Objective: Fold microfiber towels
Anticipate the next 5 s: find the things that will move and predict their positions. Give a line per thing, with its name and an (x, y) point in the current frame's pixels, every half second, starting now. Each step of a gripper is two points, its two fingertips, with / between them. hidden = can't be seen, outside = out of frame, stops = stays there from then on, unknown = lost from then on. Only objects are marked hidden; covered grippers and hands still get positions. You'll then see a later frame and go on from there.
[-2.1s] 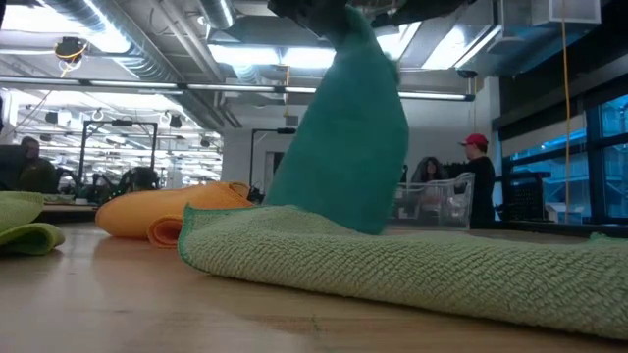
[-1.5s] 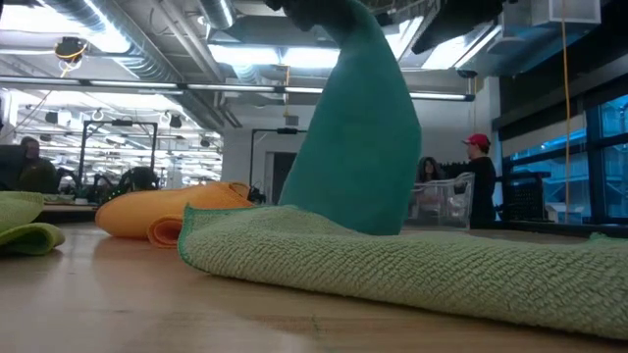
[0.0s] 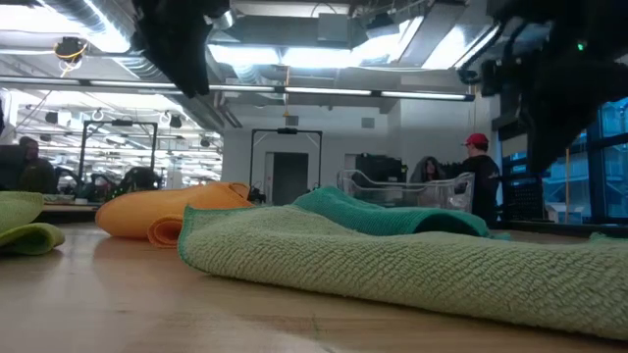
teal microfiber towel: (385, 216) (385, 216) (385, 216) (385, 216) (385, 216) (385, 216) (385, 216) (385, 216) (385, 216) (388, 186) (394, 137)
robot's left gripper: (195, 97)/(206, 95) (203, 94)/(214, 90) (206, 93)/(218, 88) (207, 93)/(219, 88) (207, 93)/(219, 88) (207, 93)/(219, 88) (210, 91)/(222, 87) (210, 91)/(223, 87) (211, 91)/(223, 86) (221, 87)/(235, 80) (228, 83)/(243, 75)
robot's right gripper: (538, 181)/(536, 182) (520, 208)/(518, 212) (515, 232)/(514, 236) (498, 225)/(495, 230) (491, 216)/(490, 229) (507, 233)/(508, 247) (502, 246)/(501, 257) (523, 253)/(515, 261) (512, 257)/(511, 257) (425, 158)/(425, 158) (395, 52)/(395, 52)

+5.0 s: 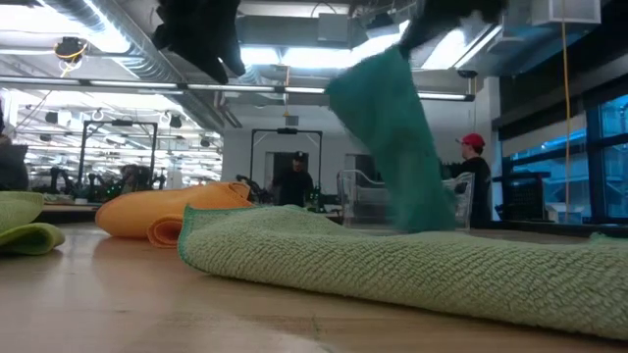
teal microfiber towel: (394, 137) (401, 134) (386, 131) (375, 120) (379, 122) (383, 124) (387, 128) (388, 133) (384, 141) (361, 144) (319, 138)
robot's left gripper: (228, 83)/(243, 75) (232, 80)/(248, 72) (255, 67)/(273, 57) (343, 31)/(358, 17) (361, 5)/outside (378, 30)/(393, 19) (368, 59)/(380, 56) (355, 82)/(355, 82) (347, 74)/(347, 74) (346, 78)/(346, 78) (319, 30)/(322, 27)
robot's right gripper: (395, 52)/(395, 52) (405, 26)/(405, 26) (403, 29)/(403, 29) (390, 21)/(390, 21) (390, 28)/(390, 28) (390, 28)/(390, 28) (391, 29)/(391, 29) (396, 33)/(395, 33) (405, 40)/(404, 40) (415, 49)/(414, 49) (424, 55)/(423, 55)

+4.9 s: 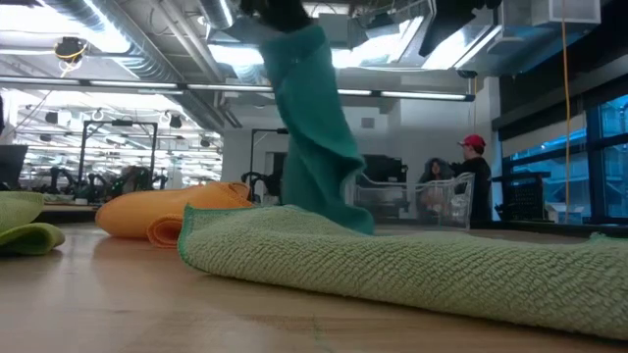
teal microfiber towel: (318, 139) (321, 134) (339, 156) (381, 214) (381, 214) (381, 214) (378, 207) (375, 201) (373, 191) (374, 165) (375, 140)
robot's left gripper: (319, 39)/(321, 39) (324, 21)/(326, 8) (323, 23)/(325, 11) (322, 26)/(325, 15) (321, 27)/(324, 16) (319, 30)/(322, 20) (319, 31)/(322, 21) (319, 31)/(322, 21) (319, 31)/(322, 21) (329, 24)/(334, 13) (359, 39)/(366, 31)
robot's right gripper: (423, 55)/(423, 55) (422, 47)/(421, 48) (403, 71)/(403, 71) (438, 74)/(437, 75) (435, 118)/(420, 122) (475, 173)/(441, 169) (448, 229)/(424, 210) (427, 221)/(422, 216) (435, 121)/(435, 121) (404, 53)/(404, 53) (379, 42)/(379, 42)

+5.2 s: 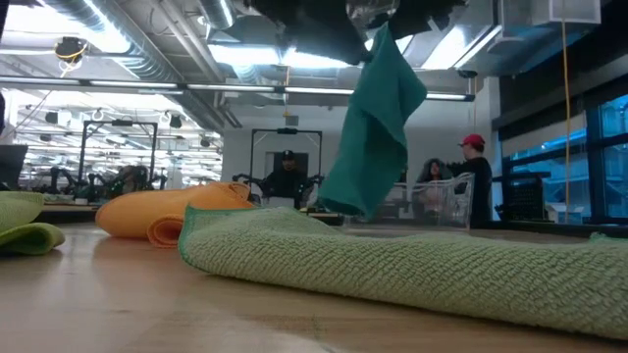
teal microfiber towel: (375, 129) (376, 130) (381, 131) (381, 131) (381, 131) (380, 130) (380, 131) (381, 132) (381, 147) (363, 151) (346, 146)
robot's left gripper: (359, 64)/(369, 62) (382, 78)/(398, 77) (376, 70)/(392, 71) (371, 91)/(386, 91) (375, 85)/(390, 84) (372, 99)/(387, 100) (377, 88)/(389, 89) (387, 89)/(387, 89) (374, 51)/(374, 51) (347, 34)/(347, 34) (335, 20)/(335, 20)
robot's right gripper: (379, 41)/(379, 41) (378, 41)/(379, 41) (380, 44)/(380, 44) (380, 44)/(380, 44) (380, 44)/(380, 44) (380, 44)/(380, 44) (381, 45)/(381, 45) (380, 45)/(381, 45) (382, 47)/(383, 47) (421, 92)/(420, 94) (403, 97)/(401, 98)

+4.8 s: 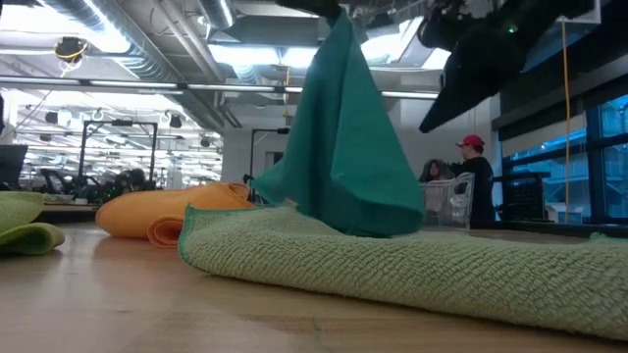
teal microfiber towel: (344, 145) (349, 147) (353, 138) (354, 125) (348, 123) (338, 123) (328, 122) (333, 123) (333, 124) (333, 124) (341, 124)
robot's left gripper: (338, 14)/(338, 14) (334, 29)/(334, 29) outside outside outside outside outside outside outside outside outside
robot's right gripper: (422, 128)/(421, 129) (417, 91)/(411, 92) (365, 73)/(359, 79) (354, 129)/(362, 115) (353, 149)/(370, 131) (347, 141)/(358, 126) (351, 157)/(357, 141) (360, 156)/(364, 140) (359, 154)/(360, 144) (358, 155)/(359, 145) (370, 139)/(370, 139)

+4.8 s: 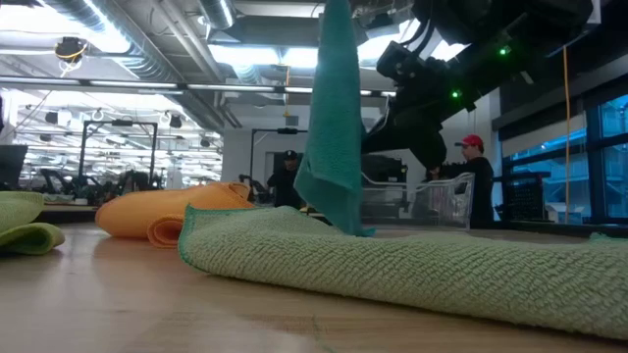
teal microfiber towel: (333, 124) (355, 125) (371, 126) (378, 129) (386, 131) (409, 126) (439, 113) (448, 105) (456, 98) (460, 101) (457, 122)
robot's left gripper: outside outside (320, 11)/(320, 11) (316, 32)/(316, 32) outside outside outside outside outside outside outside
robot's right gripper: (359, 150)/(359, 149) (392, 94)/(393, 94) (429, 71)/(429, 71) (435, 90)/(435, 90) (450, 60)/(450, 60) (481, 56)/(481, 56) (533, 28)/(533, 28) (580, 34)/(580, 34) outside outside (541, 16)/(541, 16)

